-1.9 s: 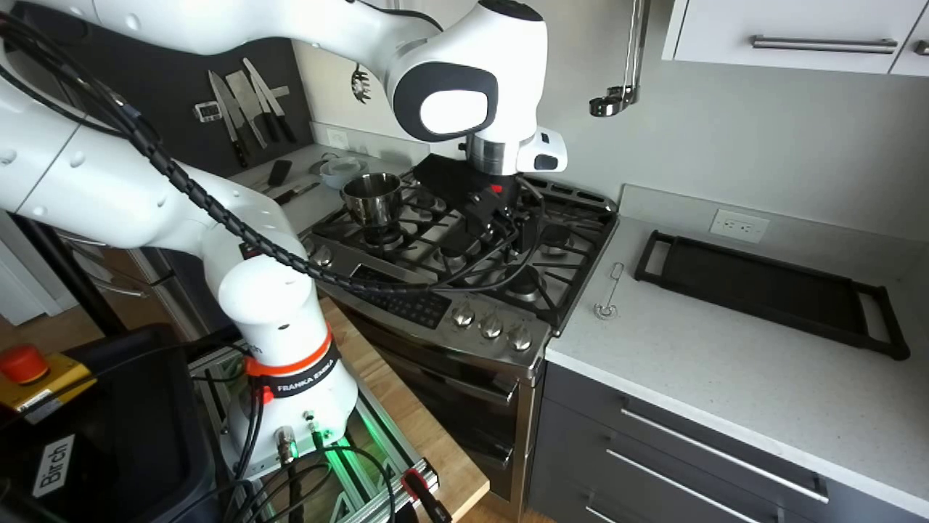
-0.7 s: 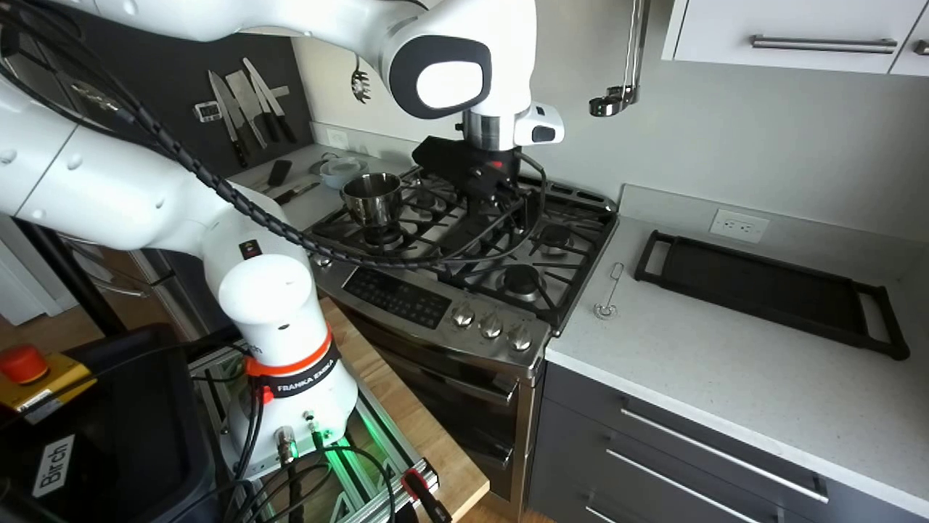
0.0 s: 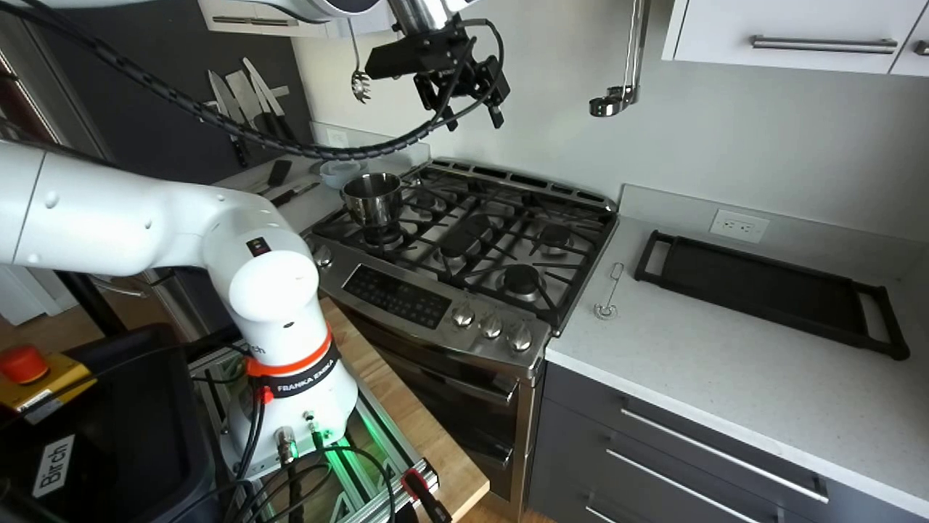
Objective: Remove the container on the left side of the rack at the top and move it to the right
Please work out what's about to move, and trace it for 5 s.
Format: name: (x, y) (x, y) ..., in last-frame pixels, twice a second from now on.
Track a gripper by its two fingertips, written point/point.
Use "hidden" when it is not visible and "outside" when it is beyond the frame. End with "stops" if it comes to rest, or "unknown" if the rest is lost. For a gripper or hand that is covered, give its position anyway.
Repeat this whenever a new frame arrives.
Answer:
gripper: (500, 125)/(456, 129) (494, 108)/(451, 116) (489, 46)/(446, 68) outside outside outside outside outside outside outside outside

